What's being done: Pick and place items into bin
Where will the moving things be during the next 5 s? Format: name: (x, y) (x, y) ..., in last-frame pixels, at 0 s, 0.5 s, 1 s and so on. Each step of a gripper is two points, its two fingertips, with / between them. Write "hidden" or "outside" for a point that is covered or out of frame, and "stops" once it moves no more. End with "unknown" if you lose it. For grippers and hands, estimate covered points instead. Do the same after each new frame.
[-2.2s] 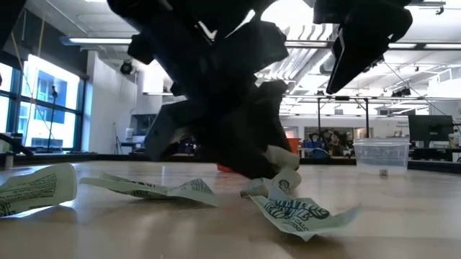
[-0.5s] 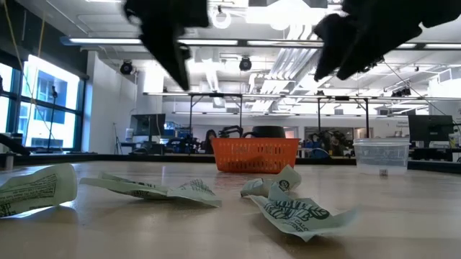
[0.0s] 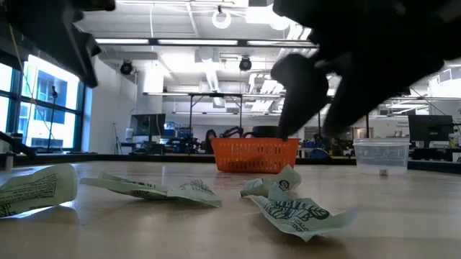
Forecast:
crumpled green sweetener packet: (272, 184) (272, 184) (261, 160) (260, 129) hidden hidden hidden hidden hidden hidden hidden
crumpled green sweetener packet: (193, 193) (193, 193) (193, 193) (193, 193) (193, 193) (193, 193) (194, 196) (205, 173) (261, 95) hidden hidden
crumpled green sweetener packet: (128, 187) (128, 187) (128, 187) (128, 187) (128, 187) (128, 187) (125, 187) (163, 184) (171, 181) stops
robot's left gripper: (98, 87)/(85, 76) (92, 95)/(78, 86) (100, 93)/(91, 85) (119, 95)/(107, 86) (155, 115)/(137, 98) (168, 141)/(127, 136) (214, 170)/(174, 183) (204, 171)/(200, 172) (258, 93)/(257, 93) (239, 110)/(239, 110) (146, 79)/(138, 69)
robot's right gripper: (321, 133)/(280, 136) (294, 194)/(273, 189) (295, 189)/(294, 189) (268, 116)/(268, 116) (272, 120)/(272, 121) (303, 107)/(295, 102) (320, 111)/(313, 108) (328, 114)/(320, 108) (326, 74)/(327, 68) (350, 97)/(342, 92) (317, 64)/(305, 103)

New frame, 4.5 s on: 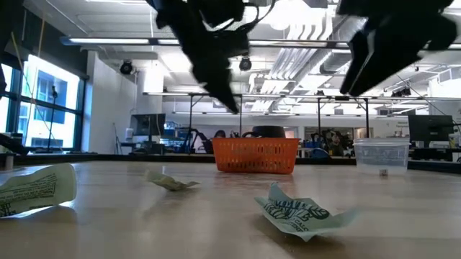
crumpled green sweetener packet: (171, 181) (171, 181) (171, 181) (171, 181) (171, 181) (171, 181) (171, 181) (171, 181) (176, 182) (189, 181) (246, 105)
green sweetener packet with leaf logo: (303, 214) (303, 214) (302, 213) (296, 191) (284, 117) (274, 110) hidden hidden hidden hidden hidden
robot's left gripper: (239, 110)/(239, 110) (146, 79)/(138, 69) (88, 82)/(70, 73) (92, 83)/(72, 76) (99, 94)/(82, 89) (128, 101)/(123, 96) (154, 111)/(153, 105) (173, 127)/(149, 124) (201, 164)/(152, 180) (188, 190)/(163, 198) (231, 122)/(229, 122)
robot's right gripper: (350, 97)/(342, 92) (317, 64)/(305, 103) (260, 198)/(280, 189) (294, 255)/(304, 242) (289, 106)/(289, 106) (279, 105)/(279, 105) (267, 125)/(268, 125) (288, 101)/(281, 100) (349, 86)/(338, 82) (357, 85)/(348, 81) (378, 88)/(368, 75)

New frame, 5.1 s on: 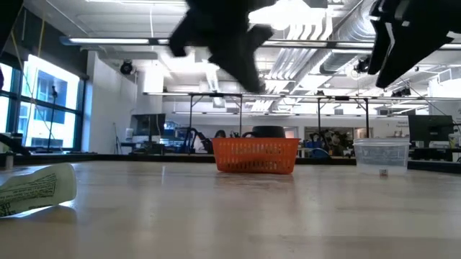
crumpled green sweetener packet: (259, 86) (261, 104) hidden hidden hidden hidden hidden hidden hidden hidden hidden
curled green sweetener packet: (36, 190) (36, 190) (36, 190) (36, 190) (36, 190) (36, 190) (37, 192) (63, 189) (176, 138) (269, 81) hidden
robot's left gripper: (255, 95)/(253, 96) (261, 99)/(261, 99) (258, 133)/(258, 133) (220, 103)/(213, 91) (156, 97)/(135, 73) (46, 137)/outside (26, 174)/outside (19, 225)/outside (185, 125)/(187, 125) (261, 91)/(262, 90) (255, 101)/(259, 99)
robot's right gripper: (379, 85)/(370, 72) outside/(445, 126) (435, 121)/(425, 115) (376, 108)/(370, 110) (321, 85)/(318, 100) (327, 86)/(323, 102) (401, 148)/(376, 141) (437, 142)/(398, 131) outside/(441, 79) (455, 54)/(437, 62) (411, 71)/(410, 73)

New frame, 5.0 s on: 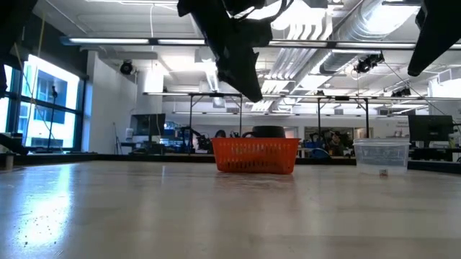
robot's left gripper: (255, 101)/(259, 98) (242, 64)/(257, 44) outside outside (206, 6)/outside (146, 48)/(140, 22) (132, 83)/(132, 63) (122, 106)/(118, 86) (111, 119)/(106, 102) (107, 95)/(93, 74) (105, 92)/(88, 70)
robot's right gripper: (411, 71)/(410, 73) (446, 62)/(430, 67) outside/(382, 8) outside (348, 30)/(343, 57) (350, 28)/(344, 55) (385, 12)/(365, 40) (365, 41)/(353, 65) (361, 58)/(353, 78) stops

